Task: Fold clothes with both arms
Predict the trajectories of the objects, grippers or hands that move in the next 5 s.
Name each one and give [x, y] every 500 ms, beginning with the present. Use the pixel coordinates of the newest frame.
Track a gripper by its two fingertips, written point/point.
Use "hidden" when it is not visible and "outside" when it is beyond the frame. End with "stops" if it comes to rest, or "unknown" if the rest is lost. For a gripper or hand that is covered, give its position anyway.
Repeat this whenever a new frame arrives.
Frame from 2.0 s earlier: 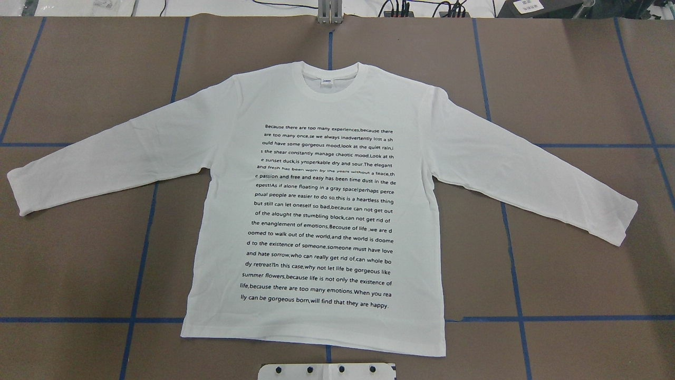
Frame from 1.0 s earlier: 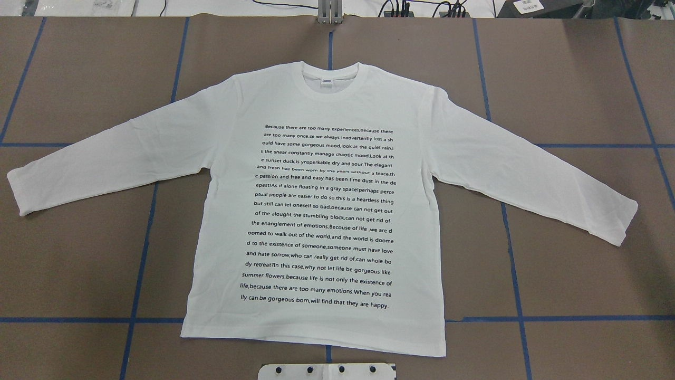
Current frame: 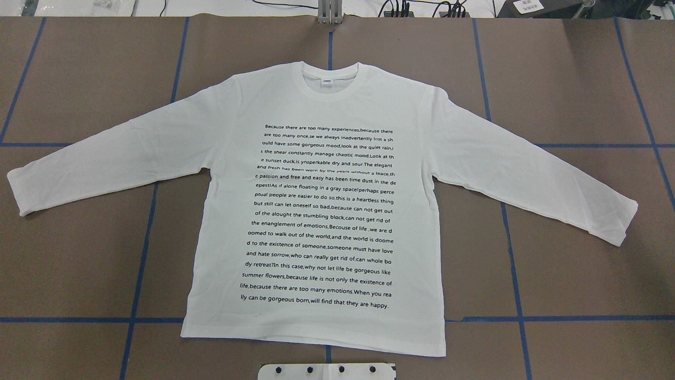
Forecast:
white long-sleeve printed shirt: [322, 203] [322, 203] [322, 203] [322, 203] [322, 203] [322, 203] [322, 203] [322, 203] [322, 202] [318, 200] [308, 198]
robot's right gripper: outside [640, 146]/outside [618, 181]/[657, 183] [613, 191]/[649, 193] [612, 195]/[642, 196] [616, 200]/[645, 201] [619, 204]/[645, 205] [621, 203]/[632, 203] [615, 190]/[616, 190] [591, 139]/[592, 139] [487, 80]/[488, 80]

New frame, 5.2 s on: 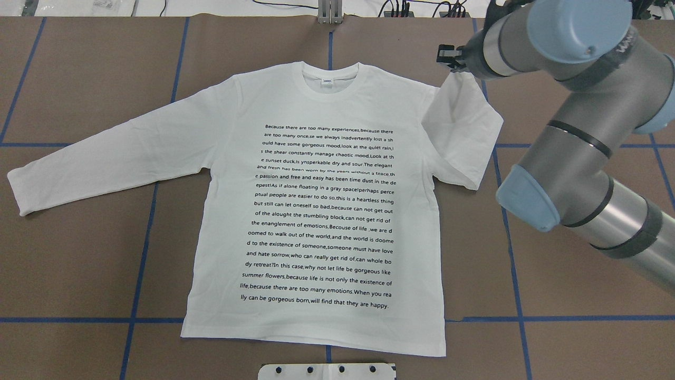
white long-sleeve printed shirt: [304, 197] [293, 202] stops
robot's left gripper: outside outside outside outside outside outside outside outside outside/[29, 202] [12, 198]/[39, 216] [26, 207]/[35, 212]
robot's right gripper: [450, 65]/[451, 65] [348, 51]/[349, 51] [270, 115]/[271, 115] [238, 128]/[239, 128] [213, 128]/[240, 131] [260, 107]/[301, 113] [364, 91]/[406, 89] [434, 100]/[476, 93] stops

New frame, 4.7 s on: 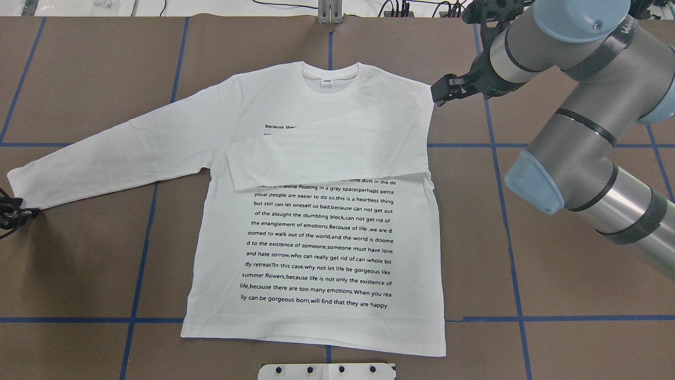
white long-sleeve printed shirt: [292, 205] [292, 205] [296, 204] [304, 203] [315, 203] [322, 209] stops
robot's left gripper: [21, 203]/[39, 214] [31, 208]/[32, 209] [58, 173]/[59, 174] [134, 105]/[135, 106] [260, 72]/[261, 71] [345, 86]/[347, 86] [383, 130]/[385, 130] [372, 156]/[393, 154] [290, 124]/[327, 129] [195, 83]/[227, 98] [179, 79]/[211, 96]
robot's right gripper: [439, 101]/[482, 95] [438, 101]/[481, 95] [438, 102]/[480, 95] [438, 102]/[480, 96] [438, 103]/[480, 96] [438, 103]/[481, 97] [438, 104]/[480, 97] [435, 107]/[477, 101] [407, 122]/[449, 116] [353, 130]/[393, 127] [338, 144]/[370, 141]

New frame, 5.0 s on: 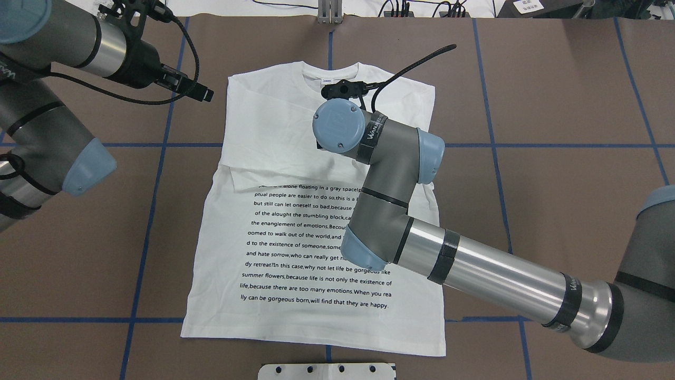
robot's left gripper: [179, 79]/[211, 96] [179, 79]/[211, 96] [179, 79]/[211, 96] [180, 81]/[213, 97] [182, 81]/[215, 96] [183, 81]/[216, 95] [184, 80]/[217, 95] [189, 93]/[223, 104] [170, 173]/[206, 181] [152, 259]/[192, 263] [162, 308]/[195, 310]
robot's right gripper: [338, 145]/[370, 142] [345, 151]/[367, 149] [351, 155]/[369, 153] [362, 151]/[363, 150] [396, 141]/[397, 140] [417, 140]/[418, 140] [415, 140]/[428, 137] [390, 147]/[430, 143] [401, 206]/[443, 209] [409, 265]/[453, 269] [408, 277]/[451, 280]

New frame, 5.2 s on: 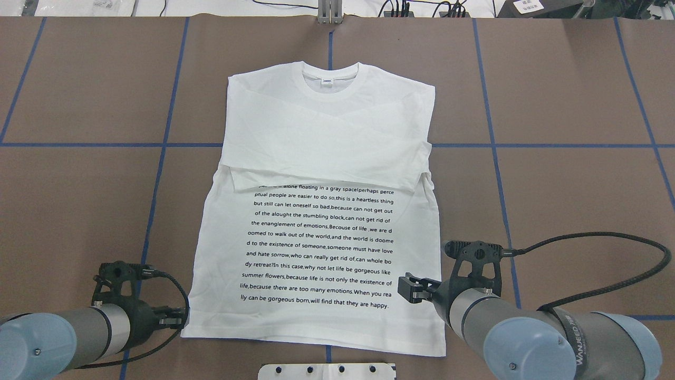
robot's left gripper: [168, 310]/[191, 311] [174, 316]/[191, 317] [180, 324]/[198, 325] [188, 325]/[203, 326] [196, 324]/[197, 324] [202, 322]/[203, 322] [206, 322]/[208, 322] stops
robot's right gripper: [408, 278]/[452, 280] [407, 279]/[451, 281] [407, 280]/[451, 282] [407, 279]/[451, 282] [407, 281]/[450, 283] [402, 306]/[445, 309] [417, 326]/[453, 327] [418, 332]/[450, 333] [419, 337]/[448, 338] [420, 338]/[445, 339] [427, 335]/[428, 335]

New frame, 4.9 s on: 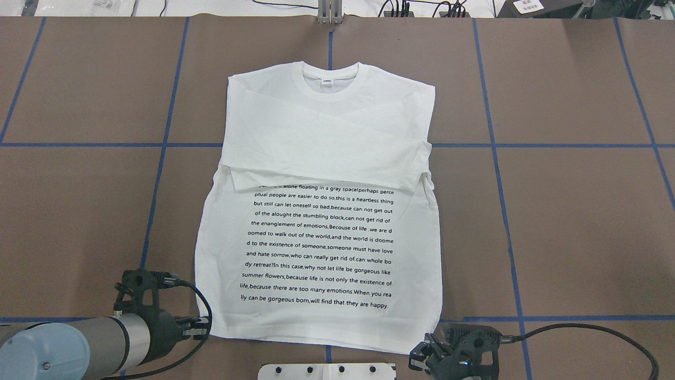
white long-sleeve printed shirt: [323, 210] [325, 217] [329, 246] [330, 207] [327, 191] [324, 174] [321, 167] stops
robot's left gripper: [207, 320]/[208, 320] [205, 330]/[206, 330] [194, 318]/[196, 318] [189, 213]/[190, 213] [184, 140]/[185, 141] [204, 109]/[205, 110] [208, 107]/[209, 108] [217, 123]/[218, 123] [218, 124]/[222, 125] [194, 134]/[229, 142] [197, 192]/[234, 197]
robot's right gripper: [427, 337]/[430, 337] [446, 324]/[448, 325] [479, 321]/[481, 322] [475, 227]/[477, 227] [452, 129]/[454, 129] [437, 90]/[438, 90] [424, 97]/[425, 97] [416, 116]/[417, 116] [413, 117]/[419, 117] [401, 110]/[437, 107] [399, 108]/[439, 105]

